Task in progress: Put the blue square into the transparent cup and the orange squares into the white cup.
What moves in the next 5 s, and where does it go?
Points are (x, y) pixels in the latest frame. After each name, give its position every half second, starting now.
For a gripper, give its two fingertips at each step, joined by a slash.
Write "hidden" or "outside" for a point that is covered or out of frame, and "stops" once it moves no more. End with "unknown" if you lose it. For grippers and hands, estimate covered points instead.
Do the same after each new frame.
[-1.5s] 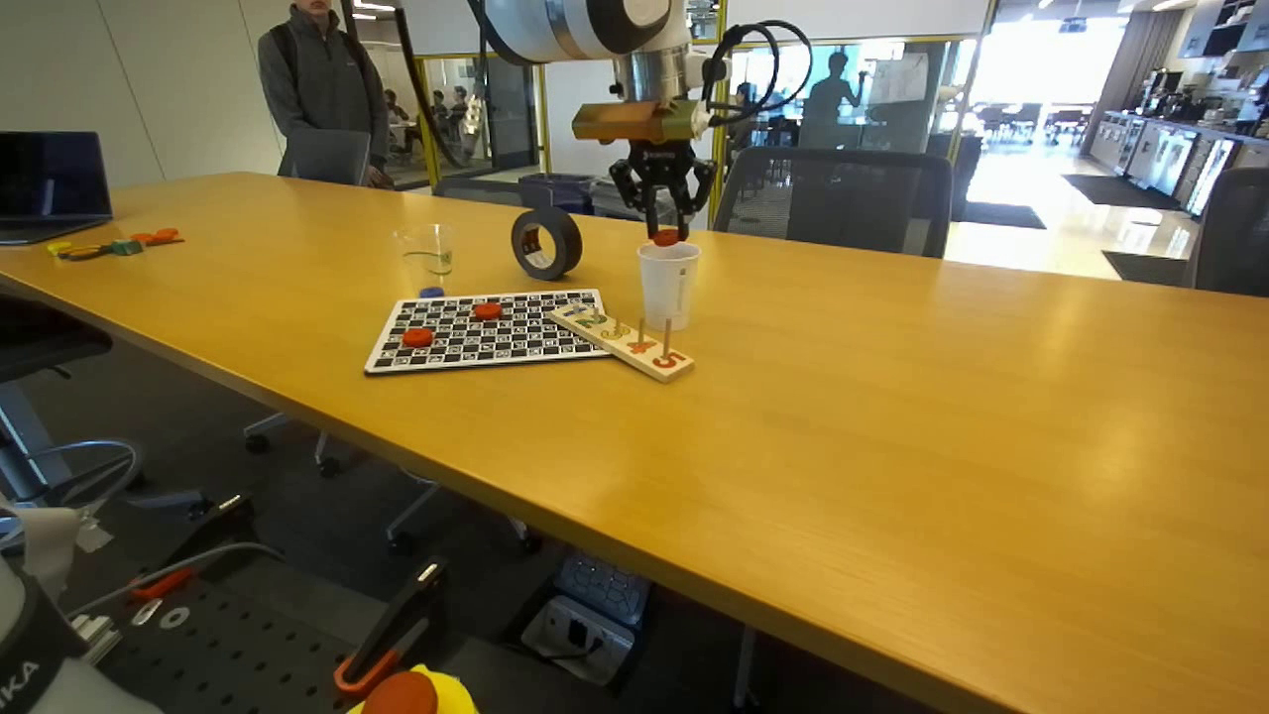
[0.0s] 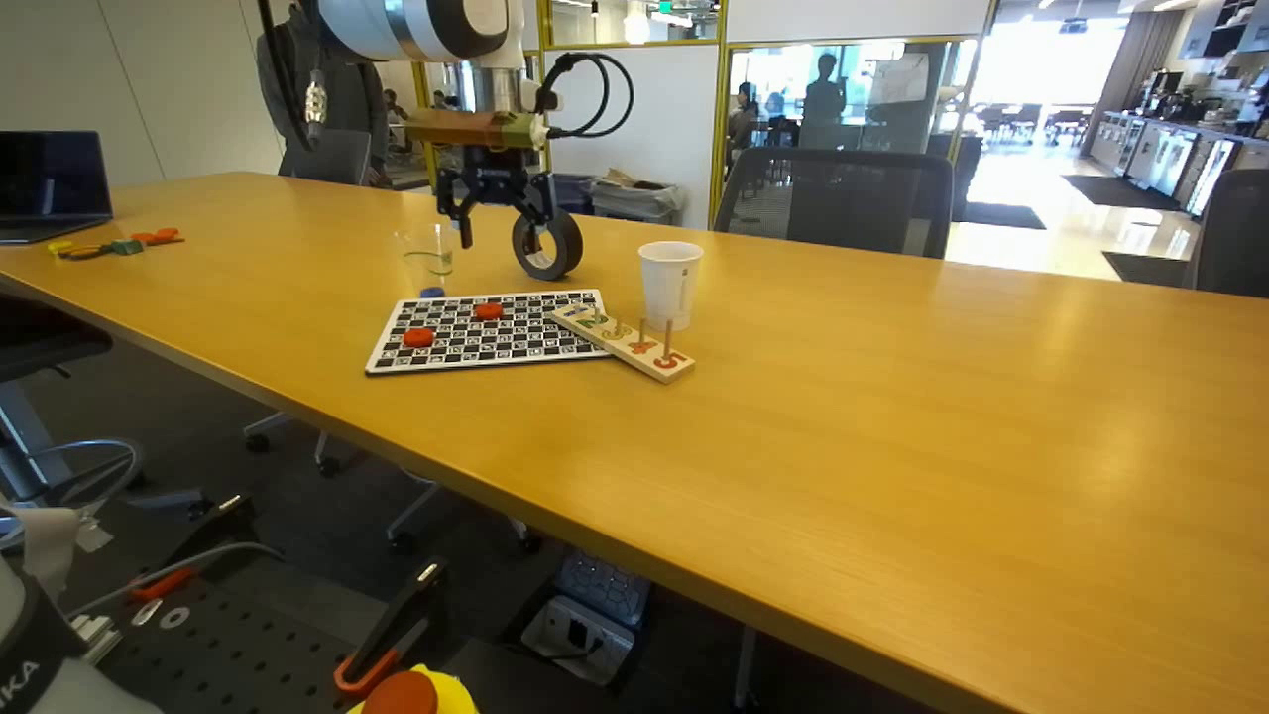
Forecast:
orange piece: (488, 311) (488, 311) (488, 311) (488, 311) (490, 311) (499, 310) (527, 285) (573, 224) hidden hidden hidden
gripper: (533, 251)/(471, 248) (514, 288)/(452, 285) (512, 310)/(451, 307) (516, 313)/(455, 310) (521, 314)/(462, 311) (514, 313)/(487, 312) (538, 291)/(512, 290) (604, 214)/(577, 212) (663, 214)/(637, 214) (676, 235)/(651, 234) (687, 237)/(640, 235)

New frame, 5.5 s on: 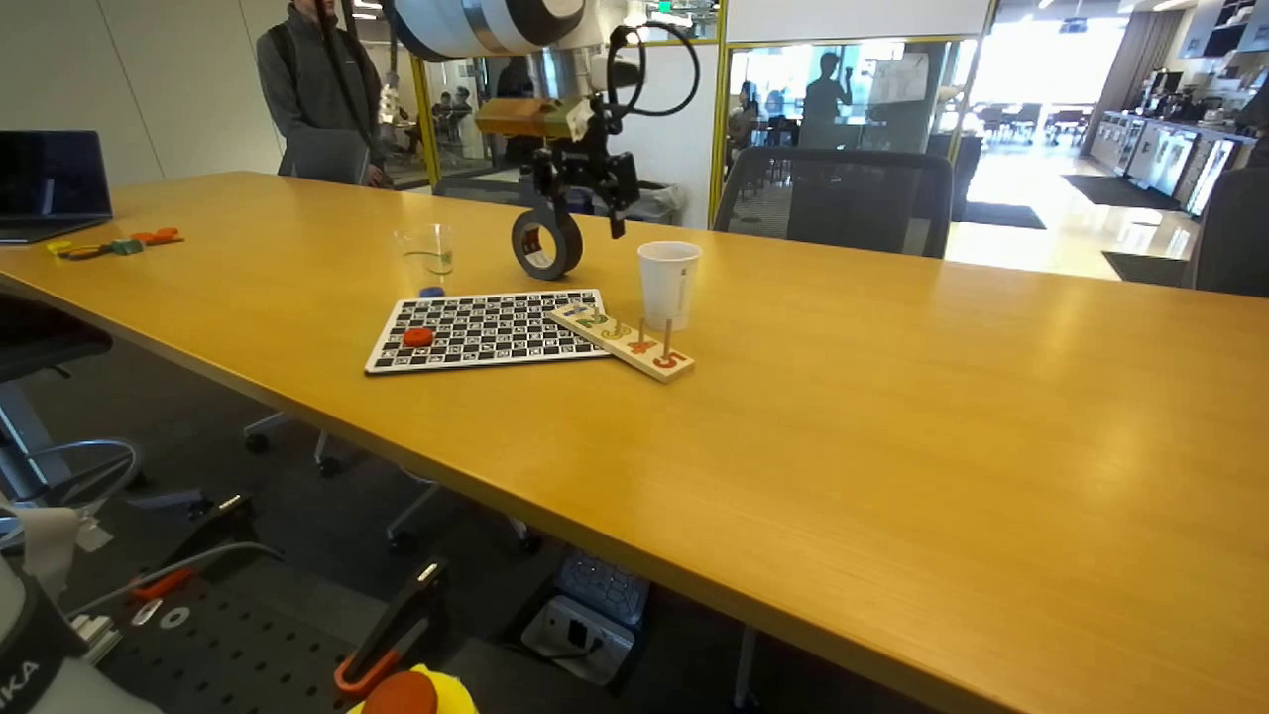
orange piece: (416, 337) (416, 337) (416, 337) (416, 337) (416, 337) (416, 337) (416, 337) (428, 334) (489, 292) (581, 234) (639, 223)
gripper: (622, 236)/(570, 229) (506, 264)/(463, 249) (435, 306)/(402, 288) (425, 332)/(395, 310) (427, 343)/(396, 319) (428, 346)/(397, 321) (428, 348)/(403, 328) (426, 346)/(413, 335) (488, 303)/(473, 292) (596, 237)/(578, 228) (651, 227)/(633, 219)

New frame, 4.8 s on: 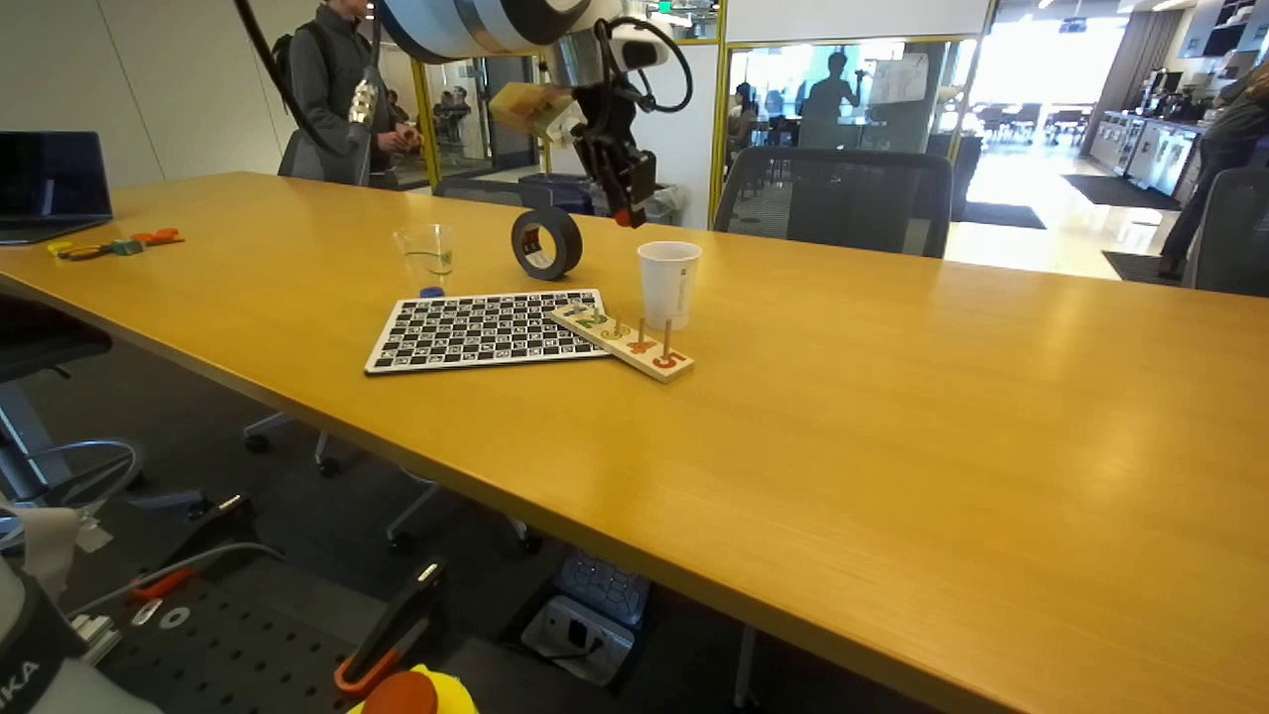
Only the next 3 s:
orange piece: (629, 216) (655, 233) (668, 246) hidden hidden hidden hidden
gripper: (637, 225)/(619, 216) (665, 239)/(647, 230) (679, 249)/(659, 240) (680, 245)/(641, 229) (590, 221)/(546, 209) (463, 178)/(414, 172) (366, 122)/(314, 125)

